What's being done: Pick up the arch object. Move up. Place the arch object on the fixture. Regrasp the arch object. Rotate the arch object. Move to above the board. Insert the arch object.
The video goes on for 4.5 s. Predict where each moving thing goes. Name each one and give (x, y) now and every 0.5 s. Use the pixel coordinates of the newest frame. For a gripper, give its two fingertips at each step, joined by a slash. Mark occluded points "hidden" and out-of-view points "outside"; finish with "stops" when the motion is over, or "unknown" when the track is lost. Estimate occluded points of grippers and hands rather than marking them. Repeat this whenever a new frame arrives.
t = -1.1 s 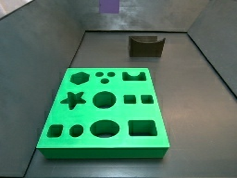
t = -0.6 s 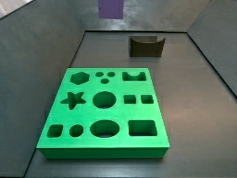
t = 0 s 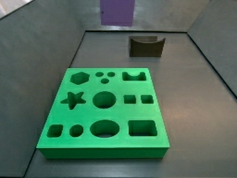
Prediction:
purple arch block: (117, 5) (121, 7) (138, 11) (147, 17) (148, 26) (145, 33) (138, 41) (136, 47) (138, 49) (138, 48)
gripper: outside outside outside outside (160, 14)/(142, 15) (153, 23)/(136, 23) (144, 33)/(127, 34) (145, 39)/(127, 40) (146, 39)/(129, 40) (148, 38)/(131, 39)

